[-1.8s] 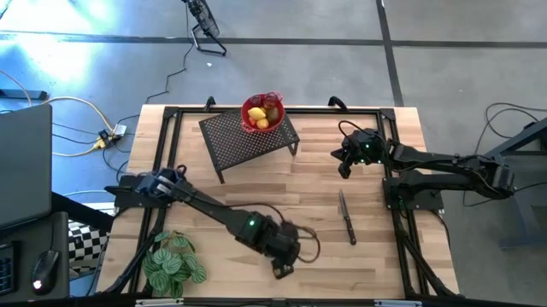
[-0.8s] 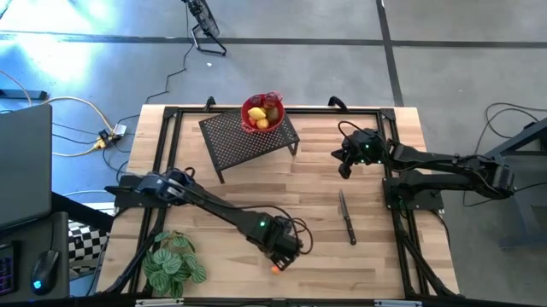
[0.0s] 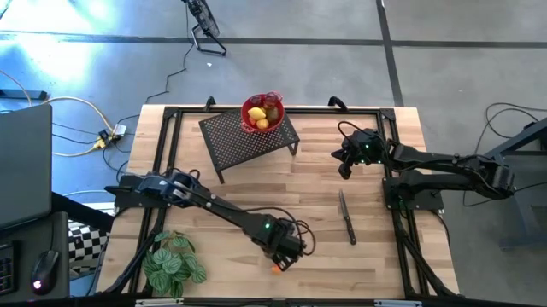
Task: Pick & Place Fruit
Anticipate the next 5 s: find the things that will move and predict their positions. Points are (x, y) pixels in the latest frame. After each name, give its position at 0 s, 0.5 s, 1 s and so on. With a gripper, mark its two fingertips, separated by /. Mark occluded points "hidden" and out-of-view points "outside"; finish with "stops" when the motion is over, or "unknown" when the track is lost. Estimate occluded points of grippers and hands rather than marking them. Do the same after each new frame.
brown kiwi: (268, 251) (268, 251) (268, 251) (268, 251) (268, 250) (268, 248) (271, 238) (273, 222) hidden hidden hidden
robot's left gripper: (270, 242)/(279, 253) (271, 243)/(280, 255) (271, 243)/(279, 255) (273, 244)/(279, 257) (270, 244)/(276, 257) (273, 242)/(277, 253) (276, 233)/(282, 244) (280, 204)/(286, 215) (269, 129)/(279, 139) (255, 95)/(266, 102) (267, 105)/(277, 111)

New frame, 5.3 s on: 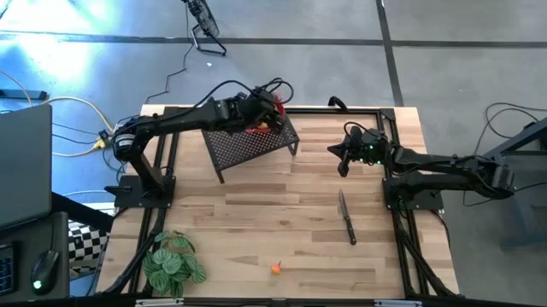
robot's left gripper: (268, 105)/(278, 111) (271, 106)/(281, 113) (270, 105)/(280, 112) (268, 104)/(282, 113) (283, 94)/(298, 105) (298, 119)/(307, 131) (304, 153)/(309, 162) (300, 179)/(305, 187) (301, 186)/(305, 195) (301, 193)/(304, 202) (301, 194)/(304, 203)

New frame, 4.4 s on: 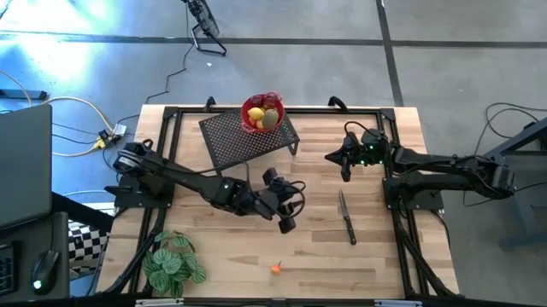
robot's left gripper: (301, 192)/(304, 201) (301, 193)/(304, 202) (300, 202)/(303, 211) (298, 211)/(301, 221) (297, 218)/(299, 228) (298, 233)/(298, 234) (299, 238)/(299, 238) (284, 241)/(284, 241) (289, 246)/(289, 246) stops

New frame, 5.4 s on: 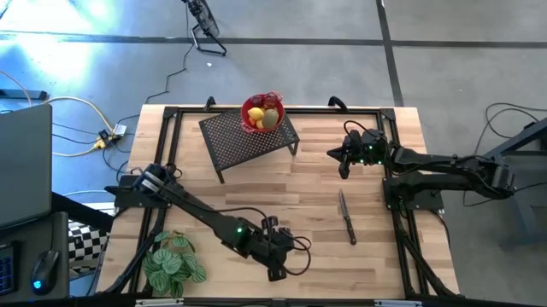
robot's left gripper: (290, 250)/(290, 250) (289, 244)/(291, 257) (289, 246)/(290, 262) (283, 256)/(285, 271) (277, 261)/(279, 276) (276, 265)/(279, 279) (275, 264)/(277, 278) (275, 264)/(278, 278) (275, 266)/(277, 276) (277, 268)/(278, 277) (285, 251)/(287, 260)

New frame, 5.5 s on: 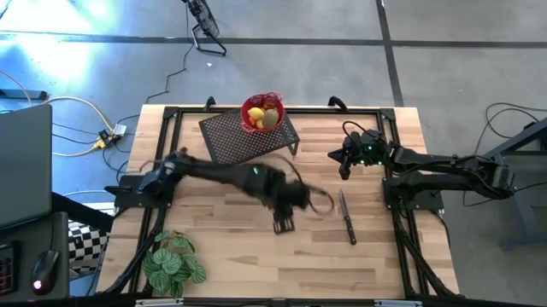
robot's left gripper: (287, 203)/(288, 212) (265, 127)/(270, 134) (252, 100)/(259, 104) (255, 103)/(262, 106) (259, 105)/(266, 108) (258, 104)/(266, 107) (258, 99)/(270, 104) (259, 90)/(269, 95) (267, 98)/(268, 99) (283, 107)/(284, 108) (299, 160)/(299, 160)

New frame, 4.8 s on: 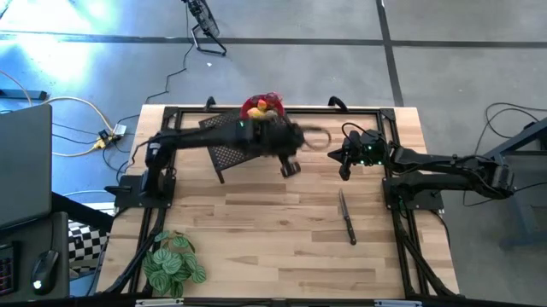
robot's left gripper: (294, 145)/(294, 145) (299, 172)/(299, 172) (306, 184)/(306, 184) (311, 192)/(311, 192) (303, 195)/(303, 195) (294, 188)/(294, 188) (282, 188)/(282, 188) (274, 187)/(274, 187) (261, 179)/(261, 179) (247, 174)/(247, 174) (224, 177)/(224, 177)
robot's right gripper: (327, 154)/(327, 154) (327, 154)/(327, 154) (329, 149)/(329, 149) (328, 157)/(328, 157) (323, 167)/(323, 167) (320, 173)/(320, 173) (328, 174)/(328, 174) (333, 170)/(333, 170) (336, 169)/(336, 169) (341, 166)/(341, 166) (345, 158)/(345, 158)

